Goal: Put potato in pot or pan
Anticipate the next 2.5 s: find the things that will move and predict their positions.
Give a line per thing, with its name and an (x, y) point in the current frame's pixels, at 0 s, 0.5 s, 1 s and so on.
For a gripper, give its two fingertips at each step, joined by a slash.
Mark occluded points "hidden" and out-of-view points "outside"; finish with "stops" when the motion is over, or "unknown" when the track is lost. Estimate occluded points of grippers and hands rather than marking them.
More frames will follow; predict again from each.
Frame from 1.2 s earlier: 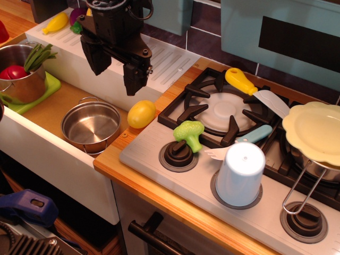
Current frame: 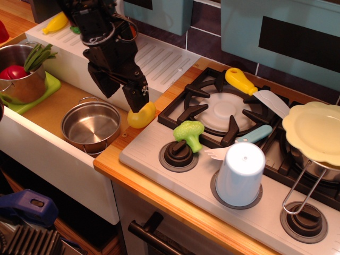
yellow toy potato: (141, 114) (141, 113) (137, 112) (124, 110) (109, 108) (96, 106)
black robot gripper: (108, 97)/(135, 112) (121, 106)/(147, 117) (124, 114)/(148, 123) (112, 116)/(134, 126) (97, 112)/(118, 125) (86, 109)/(105, 124)

